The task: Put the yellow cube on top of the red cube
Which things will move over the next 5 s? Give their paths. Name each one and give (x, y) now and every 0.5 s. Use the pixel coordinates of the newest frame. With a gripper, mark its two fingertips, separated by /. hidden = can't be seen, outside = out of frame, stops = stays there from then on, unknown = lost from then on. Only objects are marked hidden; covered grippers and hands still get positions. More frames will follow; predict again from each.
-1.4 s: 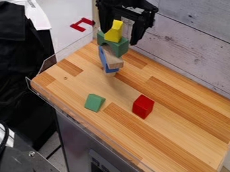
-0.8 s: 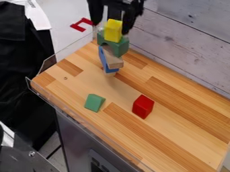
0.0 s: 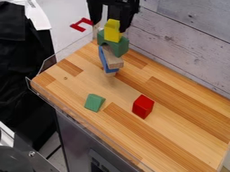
yellow cube: (114, 31) (114, 31) (115, 27) (118, 18) (138, 48) (146, 69) (146, 79) (146, 89) (146, 99) (145, 98) (144, 97)
black robot gripper: (95, 23)/(122, 32) (101, 32)/(120, 38) (102, 31)/(120, 36) (104, 21)/(123, 28) (123, 50)/(141, 60) (133, 71)/(149, 82) (132, 81)/(149, 92) (132, 91)/(148, 102) (132, 101)/(147, 111) (131, 100)/(146, 110) (128, 93)/(147, 105)

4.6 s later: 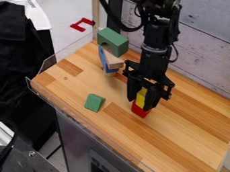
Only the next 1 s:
black robot gripper: (131, 100)/(146, 110) (127, 86)/(148, 99) (122, 54)/(148, 68)

